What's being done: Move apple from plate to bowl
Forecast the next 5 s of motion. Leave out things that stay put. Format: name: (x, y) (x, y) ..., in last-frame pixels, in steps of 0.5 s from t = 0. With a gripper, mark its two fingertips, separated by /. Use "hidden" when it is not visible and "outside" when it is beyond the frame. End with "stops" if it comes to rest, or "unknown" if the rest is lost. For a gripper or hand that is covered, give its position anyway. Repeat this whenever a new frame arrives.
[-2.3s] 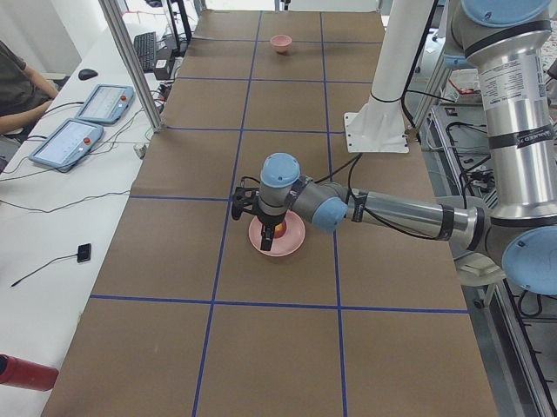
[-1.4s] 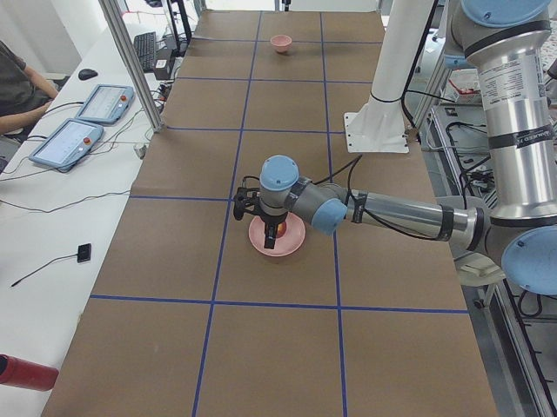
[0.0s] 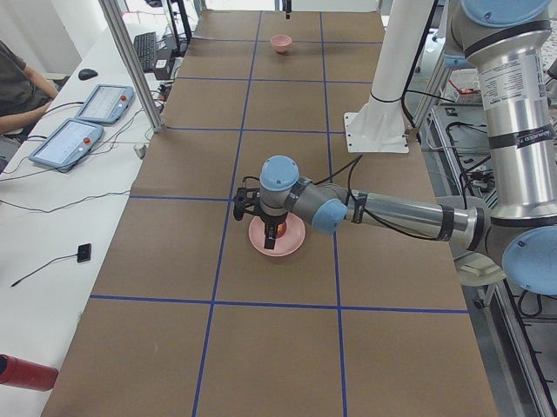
small pink bowl: (281, 43) (281, 43) (281, 43) (281, 43) (281, 43) (273, 47) (266, 50) (262, 69) (260, 94) (257, 119) (257, 123)
robot's left gripper: (268, 245)/(272, 218) (267, 241)/(271, 214) (267, 239)/(270, 212) (264, 241)/(267, 214) (262, 239)/(265, 213) (262, 234)/(264, 208) (262, 233)/(264, 206) (260, 231)/(262, 205) (255, 235)/(256, 208) stops
robot's right gripper: (289, 19)/(286, 11) (284, 25)/(281, 18) (282, 34)/(279, 27) (283, 40)/(279, 33) (283, 42)/(280, 37) (282, 42)/(281, 41) (269, 44)/(269, 44) (261, 76)/(261, 75) (260, 106)/(260, 106) (261, 117)/(262, 116) (261, 118)/(263, 114)

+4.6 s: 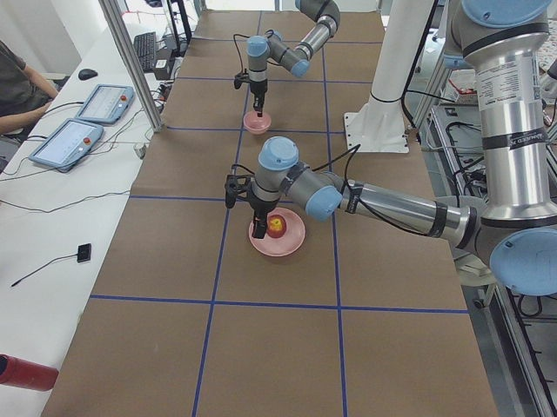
red-yellow apple: (276, 227) (276, 227) (276, 227) (276, 227) (276, 227) (276, 227) (274, 208) (270, 174) (266, 147) (262, 124) (258, 116)
robot's left gripper: (255, 235)/(256, 209) (256, 234)/(257, 209) (265, 226)/(267, 203) (269, 228)/(272, 207) (270, 235)/(272, 215) (272, 236)/(274, 216) (275, 236)/(277, 218) (274, 205)/(275, 188) (264, 137)/(263, 124) (262, 119)/(261, 108) (260, 123)/(259, 112)
robot's right gripper: (262, 117)/(262, 116) (261, 119)/(263, 112) (263, 93)/(267, 85) (266, 79)/(268, 71) (265, 77)/(267, 69) (265, 76)/(267, 68) (265, 75)/(267, 67) (266, 55)/(268, 47) (268, 36)/(268, 29) stops

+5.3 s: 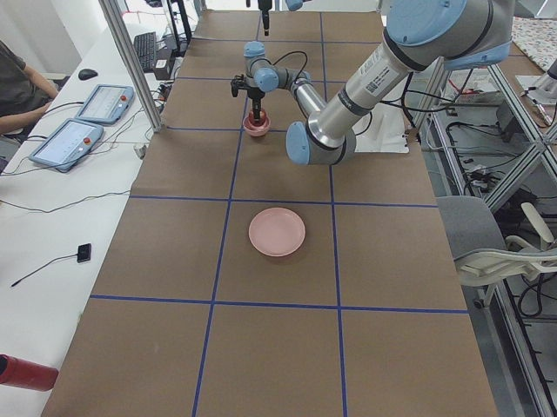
robot's left gripper: (257, 124)/(258, 114) (257, 128)/(258, 116) (257, 133)/(257, 119) (246, 168)/(254, 151) (241, 223)/(252, 201) (236, 242)/(248, 219) (234, 244)/(246, 221) (234, 244)/(246, 220) (234, 244)/(246, 220) (235, 247)/(247, 223) (236, 248)/(247, 224)

